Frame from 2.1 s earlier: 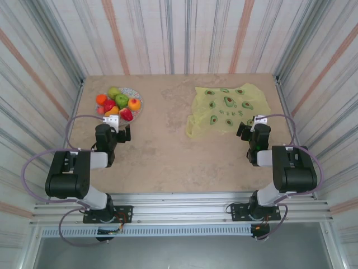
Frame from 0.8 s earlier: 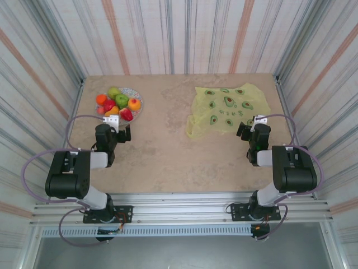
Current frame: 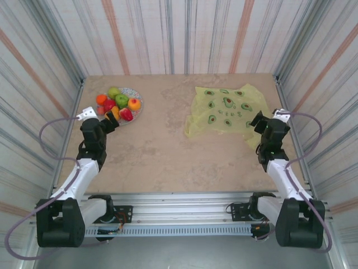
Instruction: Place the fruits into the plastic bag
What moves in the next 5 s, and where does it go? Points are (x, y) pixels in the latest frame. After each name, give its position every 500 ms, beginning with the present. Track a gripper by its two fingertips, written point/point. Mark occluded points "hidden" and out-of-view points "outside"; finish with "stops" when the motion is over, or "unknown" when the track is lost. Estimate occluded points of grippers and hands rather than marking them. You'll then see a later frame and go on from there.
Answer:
yellow-green plastic bag: (230, 113) (230, 113) (229, 113) (229, 114) (227, 117) (224, 126) (213, 132) (215, 137) (211, 135) (215, 138) (216, 137)
robot's left gripper: (93, 121)/(111, 112) (139, 117)/(155, 114) (144, 124)/(161, 121) (156, 127)/(173, 129) (186, 127)/(200, 141) (190, 124)/(194, 127) (183, 116)/(183, 116) (182, 119)/(182, 119) (169, 118)/(179, 120) (153, 114)/(169, 116) (120, 119)/(135, 112)
robot's right gripper: (260, 112)/(279, 121) (211, 126)/(227, 119) (210, 133)/(220, 124) (215, 125)/(215, 125) (211, 123)/(212, 123) (208, 122)/(208, 122) (204, 128)/(215, 119) (207, 128)/(212, 125) (211, 117)/(211, 117) (221, 119)/(221, 119) (220, 116)/(220, 116)

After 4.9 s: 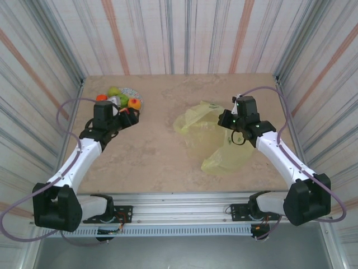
yellow-green plastic bag: (216, 137) (214, 134) (212, 132) (211, 131) (210, 131) (211, 131) (213, 131) (214, 131) (210, 129) stops
yellow-orange mango-like fruit: hidden (112, 114) (112, 114) (113, 115) (113, 116) (129, 121) (167, 134) (194, 133) (201, 122) (213, 124) (224, 128)
robot's left gripper: (124, 119)/(139, 112) (104, 120)/(118, 110) (102, 120)/(116, 110) (106, 121)/(119, 113) (108, 121)/(118, 114) (110, 124)/(118, 116) (162, 137)/(171, 137) (187, 137)/(196, 140) (196, 124)/(206, 124) (200, 124)/(213, 122) (189, 128)/(201, 128)
robot's right gripper: (220, 117)/(220, 117) (215, 117)/(215, 117) (212, 118)/(212, 118) (210, 117)/(210, 117) (210, 117)/(210, 117) (211, 117)/(211, 117) (213, 116)/(213, 116) (209, 115)/(210, 115) (203, 116)/(203, 116) (202, 113)/(202, 113) (211, 118)/(212, 118)

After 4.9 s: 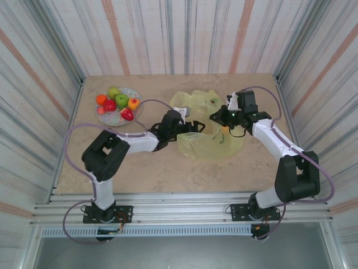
yellow-green plastic bag: (209, 126) (214, 131) (214, 131) (214, 131) (214, 131) (214, 131) (215, 131) (218, 131) (218, 131) (212, 129) (211, 128)
yellow-orange mango-like fruit: (224, 128) (228, 127) (228, 127) (228, 127) (228, 127) (228, 127) (229, 126) (230, 126) (229, 126) (224, 129) (215, 130)
red and yellow fruit: (127, 114) (127, 114) (127, 114) (127, 114) (127, 115) (127, 115) (133, 119) (177, 136) (198, 133) (202, 121) hidden
robot's left gripper: (192, 127)/(204, 126) (177, 128)/(188, 131) (124, 116)/(141, 111) (115, 116)/(131, 109) (120, 118)/(133, 112) (121, 118)/(131, 113) (121, 122)/(131, 117) (172, 139)/(182, 142) (194, 132)/(203, 137) (199, 119)/(210, 122) (199, 116)/(212, 116)
robot's right gripper: (210, 118)/(210, 118) (213, 118)/(213, 118) (213, 119)/(213, 119) (213, 119)/(213, 119) (213, 118)/(213, 118) (213, 119)/(213, 119) (213, 119)/(214, 119) (214, 119)/(214, 119) (211, 119)/(211, 119) (206, 117)/(206, 117) (203, 115)/(203, 115)

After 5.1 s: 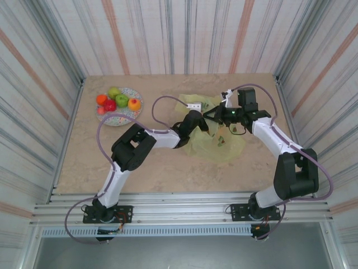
yellow-orange mango-like fruit: (214, 130) (214, 129) (219, 128) stops
robot's left gripper: (199, 116)/(213, 116) (194, 120)/(208, 122) (182, 128)/(194, 134) (130, 115)/(149, 114) (88, 118)/(102, 109) (91, 116)/(100, 108) (94, 114)/(102, 107) (96, 113)/(103, 107) stops
robot's right gripper: (204, 115)/(204, 115) (215, 120)/(215, 120) (215, 121)/(215, 121) (214, 119)/(214, 119) (212, 117)/(212, 117) (213, 117)/(213, 117) (213, 117)/(213, 118) (213, 120)/(213, 120) stops

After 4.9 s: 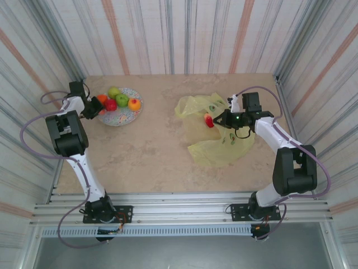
small pink peach: (102, 111) (101, 112) hidden (184, 134) (208, 136) (223, 138) (225, 139) stops
robot's left gripper: (98, 114)/(104, 108) (98, 115)/(103, 110) (112, 111)/(118, 107) (185, 133)/(192, 135) (208, 131)/(216, 133) (214, 131)/(224, 133) (190, 126)/(200, 129) (139, 106)/(154, 105) (100, 110)/(114, 99) (103, 107)/(115, 97) (106, 111)/(116, 103)

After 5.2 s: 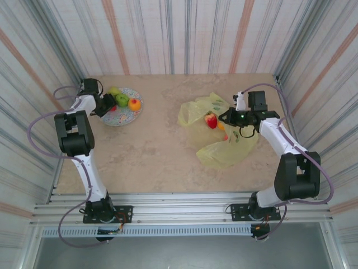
red and yellow fruit: (211, 120) (211, 120) (211, 120) (211, 120) (211, 120) (211, 119) (211, 120) (211, 122) (211, 122) (211, 122) (210, 128)
red apple: (111, 105) (113, 106) (135, 113) (189, 134) (208, 127) (213, 130) (216, 132) (218, 133) (218, 133) (220, 134) (218, 138)
robot's left gripper: (107, 112)/(116, 104) (107, 114)/(115, 108) (132, 116)/(141, 112) (183, 137)/(192, 141) (203, 129)/(212, 134) (210, 132)/(222, 138) (203, 133)/(216, 139) (184, 139)/(198, 144) (186, 140)/(199, 142) (201, 140)/(201, 140) (207, 133)/(207, 133)
robot's right gripper: (219, 118)/(219, 118) (219, 118)/(219, 118) (219, 118)/(219, 118) (217, 119)/(217, 119) (216, 118)/(217, 119) (213, 115)/(213, 115) (214, 117)/(214, 117) (214, 120)/(214, 120) (214, 120)/(214, 120) (218, 120)/(218, 120) (233, 113)/(233, 113)

